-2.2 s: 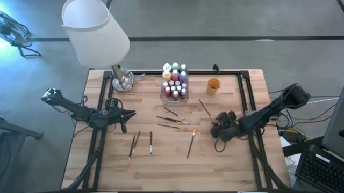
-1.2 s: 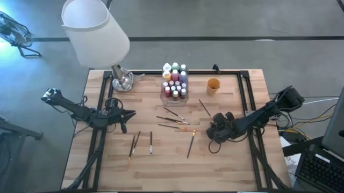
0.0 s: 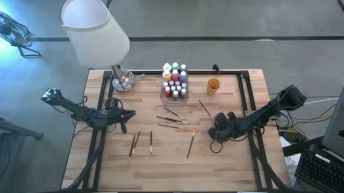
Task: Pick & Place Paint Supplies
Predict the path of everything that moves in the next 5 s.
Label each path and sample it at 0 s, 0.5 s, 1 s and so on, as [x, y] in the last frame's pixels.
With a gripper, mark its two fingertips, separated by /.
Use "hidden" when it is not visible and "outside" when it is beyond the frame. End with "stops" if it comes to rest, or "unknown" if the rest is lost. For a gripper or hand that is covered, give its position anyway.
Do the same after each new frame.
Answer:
thin black paintbrush: [206, 110] [207, 111] [207, 111] [206, 112] [206, 109] [210, 98] [216, 83] [220, 78] [221, 80] [221, 85] [218, 85]
robot's right gripper: [214, 123]/[214, 123] [213, 124]/[215, 122] [213, 123]/[214, 122] [214, 122]/[214, 122] [216, 120]/[216, 119] [223, 107]/[223, 107] [228, 89]/[228, 89] [226, 82]/[226, 82] [229, 85]/[229, 85] [230, 91]/[230, 91] [225, 90]/[225, 90]

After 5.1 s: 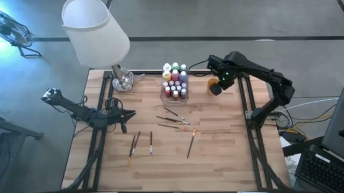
robot's right gripper: [224, 89]/[224, 89] [222, 88]/[222, 88] [221, 86]/[221, 86] [218, 83]/[223, 80] [211, 76]/[214, 73] [206, 107]/[208, 102] [203, 122]/[207, 118] [197, 128]/[202, 124] [192, 132]/[199, 128] [190, 133]/[197, 131] [188, 132]/[194, 130]

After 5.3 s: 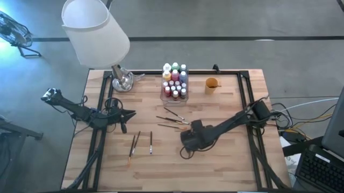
black paintbrush with broad orange bristles: [192, 144] [192, 144] [200, 144] [204, 136] [205, 115] [204, 94] [203, 72] [207, 63] [209, 71] [211, 75] [210, 78]
robot's right gripper: [190, 132]/[196, 131] [192, 133]/[195, 132] [194, 133]/[194, 133] [202, 125]/[203, 125] [204, 96]/[204, 96] [211, 76]/[211, 76] [189, 57]/[189, 57] [202, 49]/[202, 49] [205, 58]/[205, 58] [208, 63]/[208, 63] [205, 67]/[205, 67]

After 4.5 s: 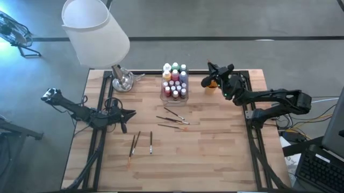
black paintbrush with broad orange bristles: [211, 75] [210, 78] [210, 80] [210, 82] [210, 84] stops
robot's right gripper: [208, 63]/[208, 63] [205, 67]/[205, 67] [207, 72]/[207, 72] [207, 74]/[207, 74] [207, 76]/[207, 75] [203, 73]/[207, 71] [199, 60]/[205, 56] [193, 71]/[197, 65] [199, 107]/[202, 100] [191, 125]/[193, 118] [186, 131]/[188, 124]

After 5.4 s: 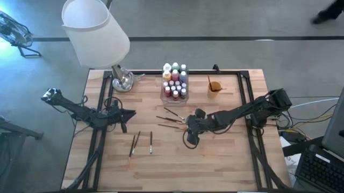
black paintbrush with orange tip: [173, 127] [173, 127] [173, 127] [173, 127] [173, 126] [173, 124] [192, 105] [202, 84] [201, 66] [205, 57] [218, 60]
robot's right gripper: [185, 131]/[187, 124] [184, 132]/[186, 125] [184, 132]/[186, 126] [184, 132]/[186, 127] [185, 131]/[185, 130] [184, 130]/[184, 130] [204, 107]/[204, 107] [202, 83]/[202, 83] [205, 55]/[205, 55] [222, 63]/[222, 63] [220, 69]/[220, 69]

